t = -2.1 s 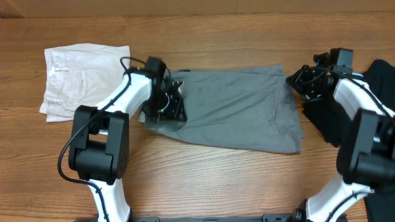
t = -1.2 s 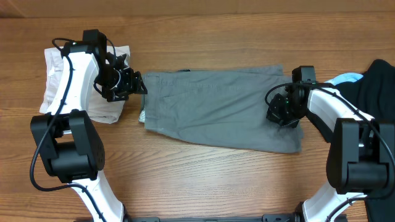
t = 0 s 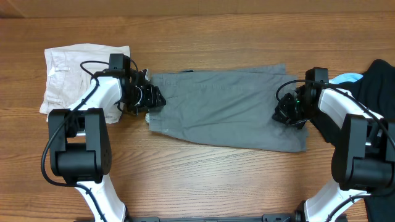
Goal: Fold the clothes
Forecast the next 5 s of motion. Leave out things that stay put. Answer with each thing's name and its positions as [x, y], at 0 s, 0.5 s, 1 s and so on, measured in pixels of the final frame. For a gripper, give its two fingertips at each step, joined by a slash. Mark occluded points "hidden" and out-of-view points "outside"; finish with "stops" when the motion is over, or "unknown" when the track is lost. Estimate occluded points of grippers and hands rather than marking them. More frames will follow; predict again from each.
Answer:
grey shorts: [230, 107] [235, 112] [178, 112] [191, 119] [205, 125] [207, 127] [204, 127] [203, 127] [202, 127] [207, 132] [219, 138]
robot's left gripper: [153, 107]/[166, 103] [161, 113]/[162, 113] [126, 82]/[126, 82] [191, 92]/[191, 92] [216, 119]/[217, 119] [224, 123]/[232, 124] [212, 118]/[225, 120] [163, 90]/[183, 90] [159, 92]/[180, 92] [158, 91]/[180, 92] [160, 93]/[182, 94]
robot's right gripper: [275, 118]/[275, 118] [279, 120]/[279, 120] [305, 101]/[306, 102] [306, 103]/[306, 103] [306, 104]/[306, 104] [306, 104]/[306, 104] [292, 105]/[296, 107] [223, 141]/[235, 139] [211, 146]/[223, 142] [221, 155]/[221, 155] [235, 156]/[235, 156]

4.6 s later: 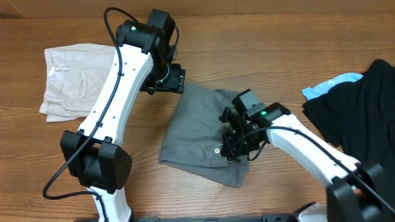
grey shorts: [208, 134] [222, 139] [230, 142] [230, 142] [230, 143] [230, 143] [231, 143] [236, 139] [248, 128] [246, 128] [243, 125]
robot's left gripper: [157, 91]/[181, 92] [166, 97]/[183, 97] [191, 98]/[205, 99] [210, 115]/[213, 116] [192, 100]/[202, 102] [178, 103]/[188, 103] [206, 106]/[208, 106] [205, 109]/[208, 110] [201, 112]/[205, 115] [200, 101]/[205, 104] [198, 130]/[198, 130]
robot's right gripper: [224, 155]/[224, 155] [241, 160]/[241, 160] [251, 144]/[259, 145] [249, 161]/[249, 161] [259, 161]/[259, 161] [256, 158]/[256, 158] [247, 171]/[248, 171] [259, 162]/[259, 162] [280, 124]/[280, 124] [277, 146]/[277, 146] [274, 134]/[274, 134]

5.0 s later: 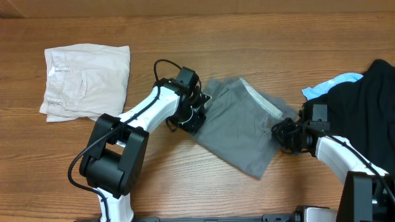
grey shorts: [243, 125] [239, 124] [237, 124] [237, 123] [238, 122] [238, 121] [238, 121] [238, 121] [238, 121] [239, 124] [197, 92]
robot's left gripper: [198, 130]/[198, 130] [188, 137]/[190, 138] [170, 104]/[193, 105] [193, 104]/[206, 102] [207, 88]/[215, 87] [189, 104]/[200, 101] [214, 109]/[227, 115] [205, 106]/[221, 109] [206, 102]/[224, 103] [219, 108]/[221, 108] [193, 94]/[194, 94]
robot's right gripper: [274, 134]/[274, 134] [274, 117]/[276, 119] [265, 130]/[268, 132] [260, 142]/[262, 143] [260, 142]/[262, 143] [260, 142]/[262, 144] [260, 142]/[262, 144] [261, 143]/[262, 144] [261, 143]/[262, 144] [262, 144]/[262, 144] [275, 123]/[275, 123]

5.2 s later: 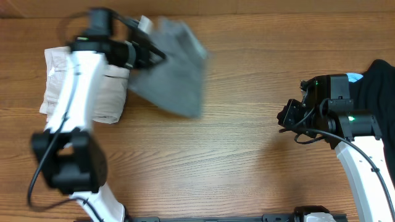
grey shorts: [169, 69] [94, 70] [114, 65] [129, 56] [106, 69] [103, 74] [98, 73] [93, 74] stops
folded beige shorts: [86, 83] [86, 83] [86, 83] [86, 83] [86, 83] [85, 83] [82, 84] [79, 85] stops
robot's left gripper: [164, 58]/[165, 58] [78, 60]/[79, 59] [95, 46]/[96, 45] [133, 42]/[134, 42] [85, 67]/[86, 66] [74, 75]/[75, 75] [70, 57]/[71, 57] [37, 73]/[62, 64] [63, 85]/[74, 78] [65, 109]/[78, 102] [58, 114]/[63, 110]

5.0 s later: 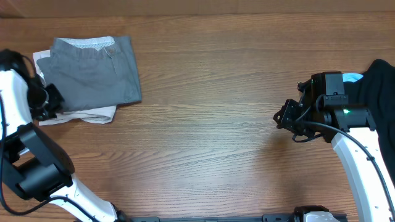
robot's left gripper: [58, 114]/[63, 110] [86, 80]/[103, 76] [117, 89]/[156, 100] [105, 96]/[148, 106] [110, 95]/[152, 104] stops
robot's right gripper: [274, 118]/[279, 120] [273, 109]/[281, 112] [296, 83]/[321, 86] [295, 88]/[331, 89] [288, 85]/[321, 87] [282, 88]/[312, 87] stops

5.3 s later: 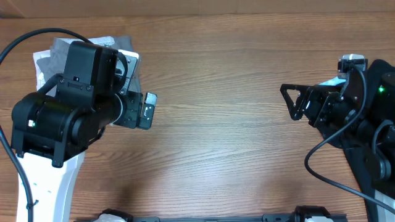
robot's left gripper: [111, 96]/[152, 105] [111, 96]/[152, 105] [111, 96]/[152, 105] [111, 96]/[152, 105] [111, 96]/[152, 105] [111, 96]/[152, 105] [111, 96]/[152, 105] [111, 96]/[152, 105] [110, 59]/[152, 67] [96, 79]/[138, 89] [106, 121]/[143, 130]
robot's right gripper: [281, 89]/[312, 88] [281, 89]/[312, 88] [280, 95]/[310, 95] [299, 101]/[337, 98] [285, 131]/[319, 127] [271, 141]/[301, 134] stops

